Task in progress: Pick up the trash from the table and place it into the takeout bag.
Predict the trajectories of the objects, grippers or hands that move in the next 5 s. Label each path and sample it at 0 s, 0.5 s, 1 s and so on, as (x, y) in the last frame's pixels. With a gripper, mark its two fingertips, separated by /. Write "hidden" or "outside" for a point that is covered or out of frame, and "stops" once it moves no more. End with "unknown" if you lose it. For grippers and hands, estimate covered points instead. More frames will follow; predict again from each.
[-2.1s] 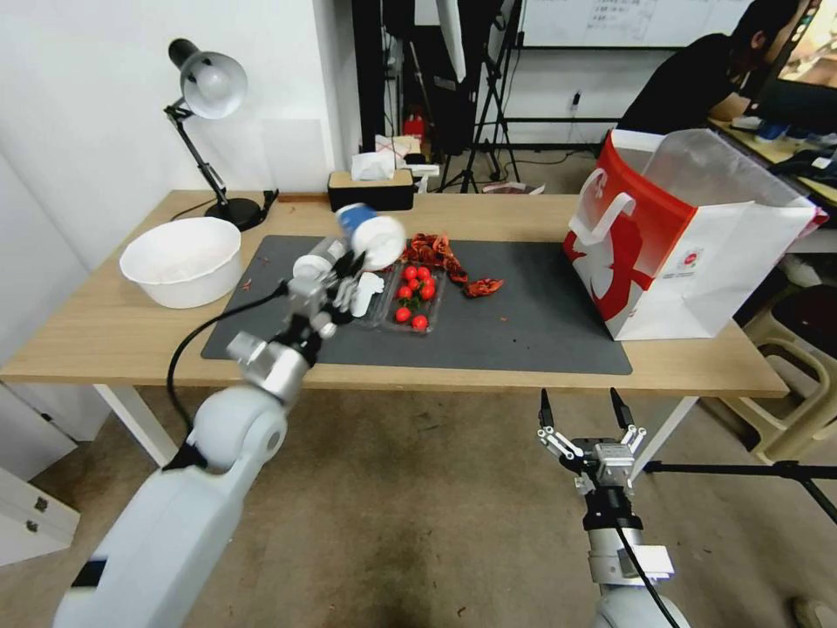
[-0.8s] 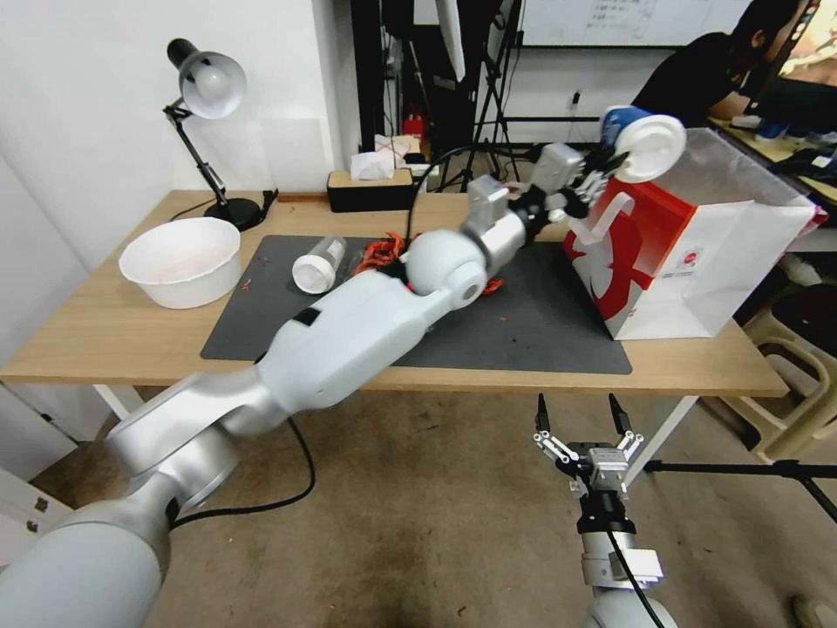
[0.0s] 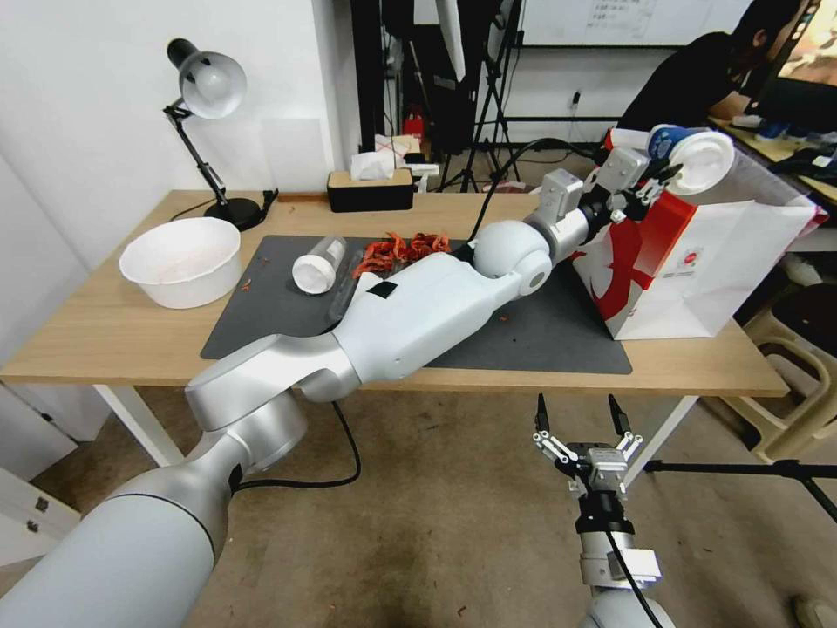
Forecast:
blue paper cup with white lid: (692, 157) (687, 182) hidden hidden hidden hidden hidden hidden hidden hidden hidden
robot's left gripper: (674, 160)/(681, 163) (666, 161)/(689, 173) (594, 138)/(651, 161) (462, 175)/(511, 195) (384, 215)/(433, 235) (314, 269)/(369, 286) (253, 319)/(312, 326) (223, 350)/(284, 354) (203, 375)/(266, 376) (208, 370)/(271, 372) (247, 325)/(305, 330)

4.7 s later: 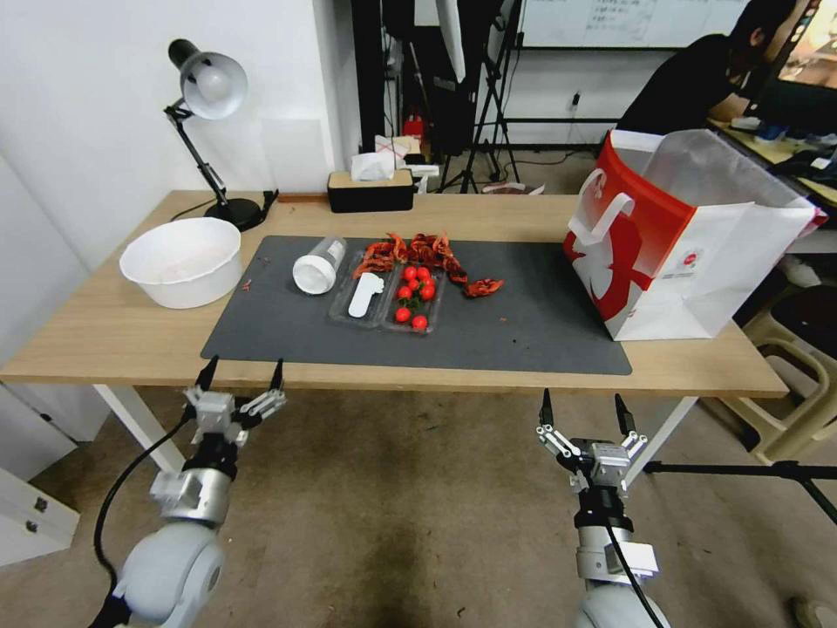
clear plastic cup with white lid: (319, 264) (319, 264) (319, 264) (319, 264) (320, 264) (322, 262) (374, 233) (460, 184) (545, 135) (621, 131) (694, 139)
robot's left gripper: (219, 358)/(281, 361) (262, 300)/(318, 305) (277, 270)/(327, 273) (293, 262)/(341, 265) (296, 261)/(343, 265) (302, 264)/(343, 268) (311, 251)/(345, 256) (374, 188)/(408, 201) (509, 127)/(549, 144) (618, 113)/(666, 132) (664, 133)/(714, 155)

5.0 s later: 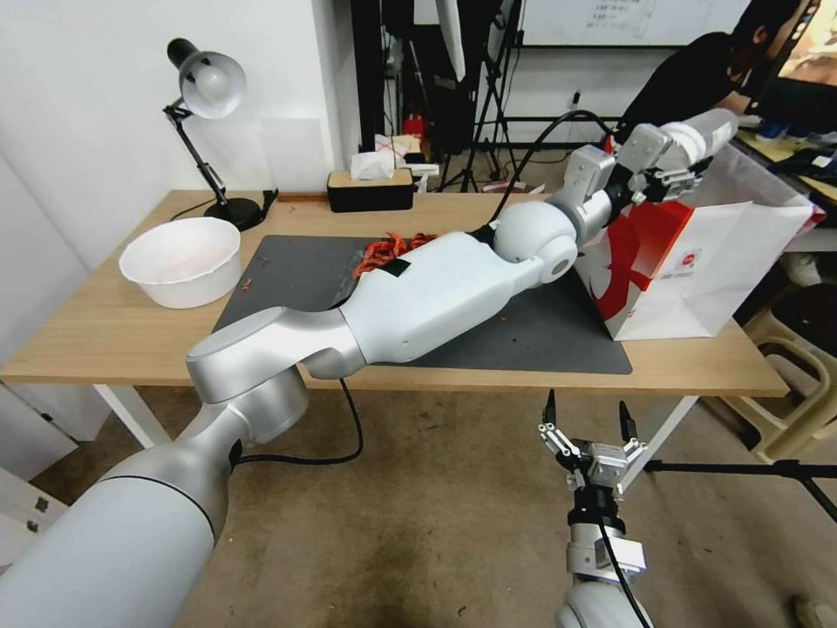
robot's left gripper: (664, 133)/(714, 155) (655, 138)/(718, 167) (630, 124)/(698, 149) (600, 125)/(664, 148) (535, 141)/(592, 161) (376, 204)/(424, 218) (291, 271)/(345, 283) (259, 302)/(315, 312) (232, 340)/(291, 346) (206, 373)/(268, 375) (206, 376)/(267, 379)

